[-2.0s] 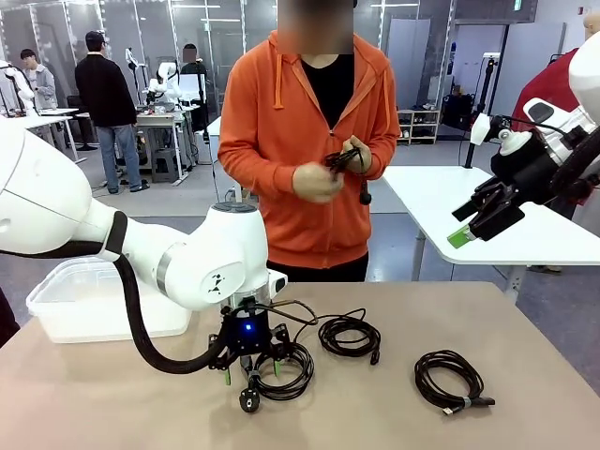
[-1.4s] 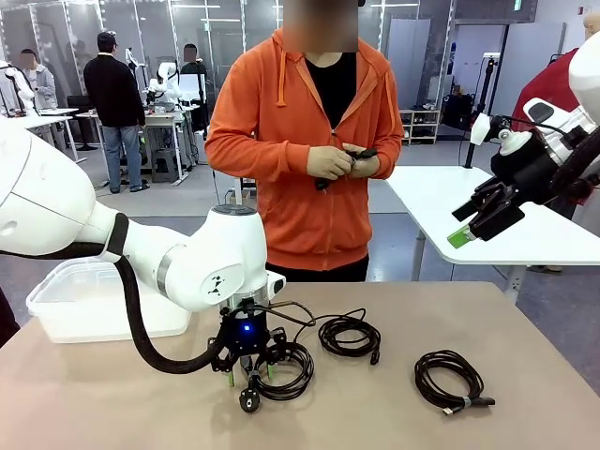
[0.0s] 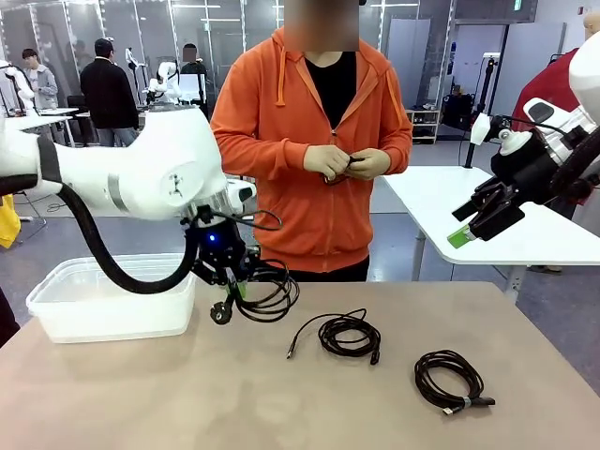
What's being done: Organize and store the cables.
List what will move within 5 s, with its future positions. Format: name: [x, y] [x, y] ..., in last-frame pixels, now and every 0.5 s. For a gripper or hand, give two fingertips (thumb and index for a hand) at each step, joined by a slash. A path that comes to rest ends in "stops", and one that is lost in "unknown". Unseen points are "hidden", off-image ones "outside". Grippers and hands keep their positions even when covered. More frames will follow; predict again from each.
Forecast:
coiled black power cable: [257, 292] [248, 288] [240, 284] [194, 252] [132, 255] [110, 269] [114, 288] [116, 303] [116, 310] stops
hand on the left: [345, 157]/[348, 166] [347, 157]/[349, 166] [348, 157]/[350, 167] [345, 155]/[348, 164] [343, 162]/[345, 172] [336, 166]/[337, 176] [340, 163]/[340, 174] [342, 164]/[342, 174] [344, 164]/[345, 173] [349, 160]/[350, 170] [354, 158]/[356, 170]
hand on the right: [351, 156]/[349, 167] [351, 150]/[350, 167] [351, 144]/[351, 167] [341, 150]/[347, 164] [344, 157]/[348, 170] [339, 154]/[342, 167] [337, 152]/[344, 166] [342, 156]/[346, 169] [347, 157]/[349, 169] [346, 152]/[351, 164] [349, 149]/[355, 160]
robot's left gripper: [244, 297]/[235, 298] [240, 291]/[232, 292] [240, 291]/[231, 292] [184, 251]/[176, 252] [130, 251]/[123, 252] [102, 267]/[95, 268] [105, 288]/[97, 289] [110, 299]/[96, 300] [117, 292]/[81, 296] stops

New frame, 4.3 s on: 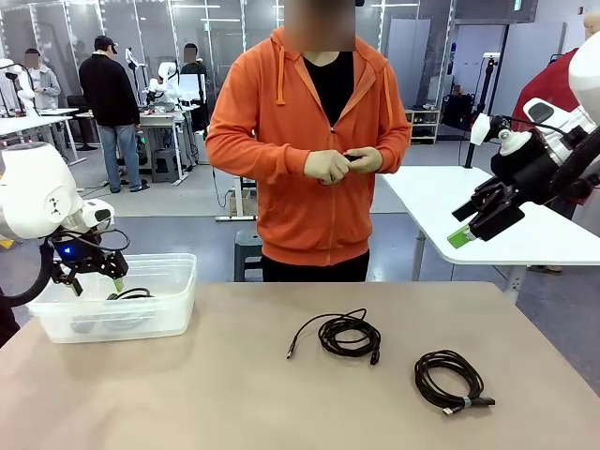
bundled black power cable: [342, 164] [341, 167] [345, 169] [356, 169] [353, 160] [345, 158] [336, 165] [334, 162] [337, 160] [341, 165] [344, 169]
hand on the left: [347, 160]/[348, 171] [352, 159]/[352, 170] [358, 155]/[361, 170] [340, 148]/[348, 159] [325, 147]/[342, 165] [319, 152]/[332, 173] [321, 162]/[322, 181] [325, 166]/[327, 182] [331, 161]/[335, 176] [330, 162]/[335, 182] [333, 167]/[334, 186]
hand on the right: [347, 153]/[350, 165] [346, 152]/[353, 163] [353, 144]/[358, 157] [354, 148]/[350, 159] [345, 146]/[353, 149] [344, 144]/[348, 146] [349, 145]/[331, 152] [337, 142]/[325, 149] [327, 139]/[328, 156] [332, 141]/[336, 166] [341, 146]/[339, 165]
robot's left gripper: [117, 290]/[81, 293] [117, 290]/[78, 294] [117, 290]/[78, 294] [117, 290]/[78, 294] [119, 288]/[80, 292] [110, 261]/[75, 266] [95, 223]/[66, 230] [83, 192]/[62, 197] [51, 191]/[36, 195] [27, 188]/[21, 179] [18, 194]/[17, 179]
robot's right gripper: [456, 218]/[452, 241] [456, 218]/[452, 241] [456, 218]/[452, 241] [456, 218]/[452, 241] [456, 218]/[452, 241] [456, 218]/[452, 241] [456, 218]/[452, 241] [456, 218]/[452, 241] [482, 204]/[472, 222] [502, 204]/[486, 213] [515, 198]/[497, 207]

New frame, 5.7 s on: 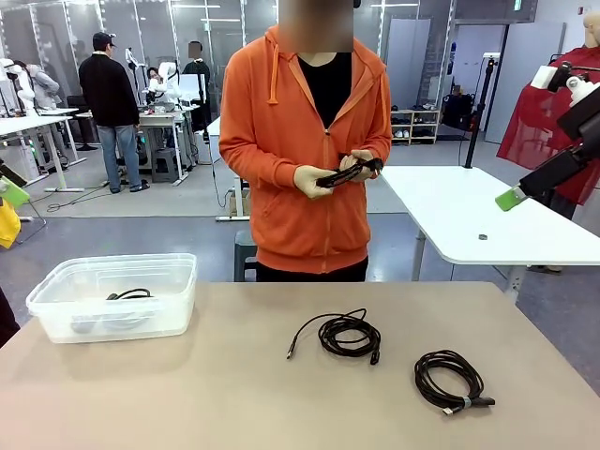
bundled black power cable: [349, 173] [340, 182] [339, 181] [338, 176] [336, 178] [342, 183] [349, 175] [352, 176] [349, 172] [347, 176] [347, 182]
hand on the left: [337, 173]/[332, 190] [333, 179]/[329, 194] [330, 182]/[324, 194] [333, 185]/[324, 192] [333, 190]/[325, 196] [329, 184]/[328, 195] [335, 159]/[337, 168] [341, 154]/[340, 163] [336, 157]/[337, 165] [334, 160]/[336, 168] [334, 163]/[336, 171]
hand on the right: [352, 152]/[344, 162] [337, 170]/[340, 180] [335, 169]/[335, 178] [329, 164]/[338, 176] [331, 167]/[341, 175] [341, 167]/[338, 176] [348, 158]/[341, 167] [349, 161]/[343, 168] [343, 158]/[345, 167] [343, 162]/[344, 171] [343, 168]/[343, 177]

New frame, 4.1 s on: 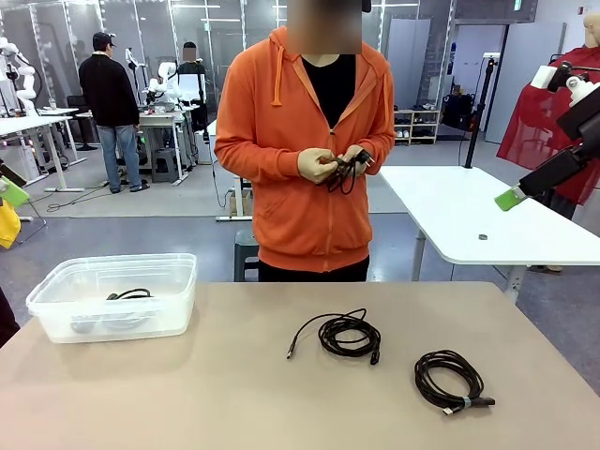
bundled black power cable: [348, 172] [347, 177] [347, 183] [343, 187] [344, 188] [347, 187] [346, 185] [344, 184] [340, 182] stops
hand on the left: [335, 157]/[337, 166] [334, 160]/[336, 169] [334, 163]/[336, 172] [338, 165]/[344, 175] [343, 176]/[341, 185] [338, 172]/[337, 179] [342, 172]/[341, 180] [344, 166]/[345, 172] [347, 164]/[340, 175] [347, 163]/[336, 175] [345, 162]/[333, 175]
hand on the right: [342, 157]/[345, 167] [343, 163]/[344, 172] [343, 169]/[342, 178] [345, 171]/[351, 181] [345, 172]/[352, 183] [345, 172]/[346, 182] [347, 164]/[349, 175] [348, 162]/[352, 172] [346, 164]/[350, 179] [345, 161]/[349, 178] [342, 157]/[347, 173]

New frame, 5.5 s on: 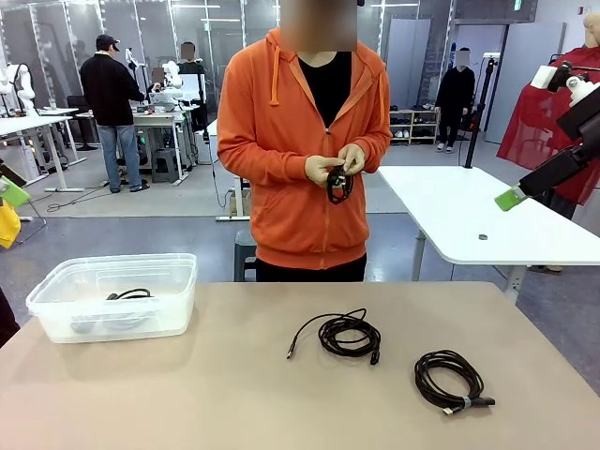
bundled black power cable: [339, 184] [338, 179] [336, 175] [338, 172] [341, 172] [344, 171] [347, 171] [347, 178] [345, 184] [350, 182] [363, 186]
hand on the left: [343, 161]/[331, 175] [345, 162]/[338, 173] [348, 162]/[344, 171] [352, 166]/[347, 172] [351, 162]/[353, 168] [352, 158]/[352, 164] [356, 160]/[355, 167] [358, 177]/[360, 186] [356, 175]/[358, 184] [358, 174]/[357, 183] [374, 186]/[370, 193]
hand on the right: [340, 153]/[345, 169] [343, 154]/[346, 169] [347, 156]/[347, 170] [349, 157]/[353, 169] [349, 155]/[352, 164] [351, 153]/[353, 161] [353, 149]/[353, 160] [357, 172]/[361, 183] [359, 176]/[359, 186] [361, 175]/[361, 182] [374, 182]/[375, 189]

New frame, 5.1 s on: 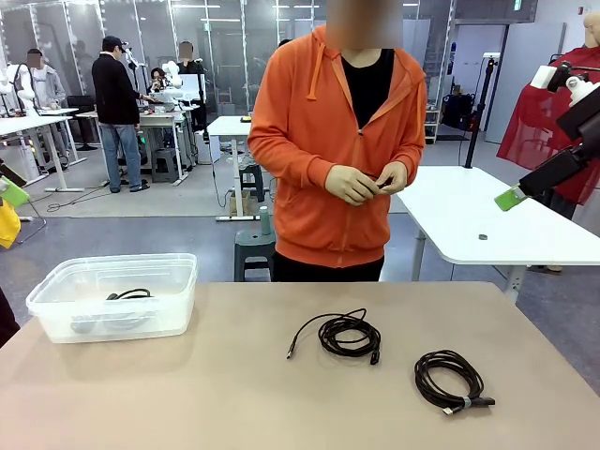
bundled black power cable: [366, 188] [357, 206] [346, 224] [373, 260] [428, 316] stops
loosely coiled black USB cable: [343, 336] [343, 336] [343, 336] [343, 336] [343, 336] [343, 336] [343, 336] [343, 336] [343, 336] [334, 325] [320, 310]
hand on the left: [378, 189]/[373, 196] [355, 207]/[356, 217] [342, 232]/[343, 241] [364, 256]/[366, 276] [277, 262]/[280, 271] [279, 269]/[278, 278] [280, 275]/[275, 285] [287, 284]/[286, 295] [304, 299]/[317, 308] [310, 304]/[329, 312] [304, 298]/[320, 307]
hand on the right: [377, 184]/[379, 191] [360, 208]/[368, 217] [351, 228]/[361, 240] [384, 264]/[394, 274] [439, 319]/[460, 325] [417, 295]/[431, 303] [396, 270]/[402, 281] [386, 254]/[386, 265] [391, 249]/[390, 260] [387, 247]/[385, 258] [375, 248]/[374, 259]
robot's right gripper: [520, 194]/[501, 203] [520, 194]/[501, 203] [520, 194]/[501, 203] [520, 194]/[501, 203] [520, 194]/[501, 203] [520, 194]/[501, 203] [520, 194]/[501, 203] [520, 194]/[501, 203] [520, 195]/[501, 205] [506, 202]/[489, 215] [494, 199]/[478, 212]

